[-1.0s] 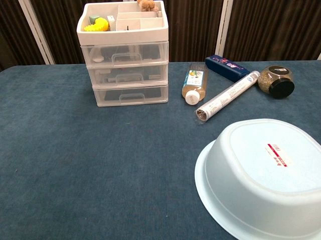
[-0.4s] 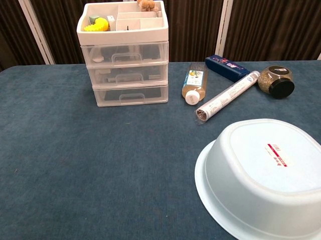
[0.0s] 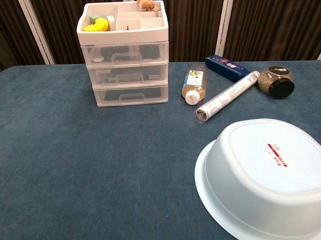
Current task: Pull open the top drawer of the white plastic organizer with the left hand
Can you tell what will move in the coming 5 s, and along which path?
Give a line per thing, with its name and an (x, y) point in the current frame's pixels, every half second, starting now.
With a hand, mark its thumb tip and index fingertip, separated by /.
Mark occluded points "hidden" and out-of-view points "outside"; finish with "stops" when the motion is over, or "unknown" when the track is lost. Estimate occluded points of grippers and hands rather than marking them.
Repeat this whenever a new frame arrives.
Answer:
left robot hand: outside (23, 78)/(35, 53) (120, 74)/(123, 61) (132, 70)/(129, 59) (142, 71)/(139, 61) (146, 70)/(142, 61) (147, 71)/(144, 62) (143, 76)/(144, 68) (128, 84)/(132, 74) (116, 61)/(127, 50) (106, 51)/(117, 46)

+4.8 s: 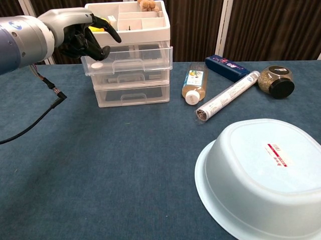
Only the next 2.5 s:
clear plastic drawer: (128, 53) (128, 53) (130, 57) (132, 63) stops
left robot hand: (108, 47)/(120, 41) (101, 56)/(111, 52) (110, 61)/(119, 66) (112, 67)/(123, 73) (113, 77)/(122, 62) (86, 82)/(95, 26)

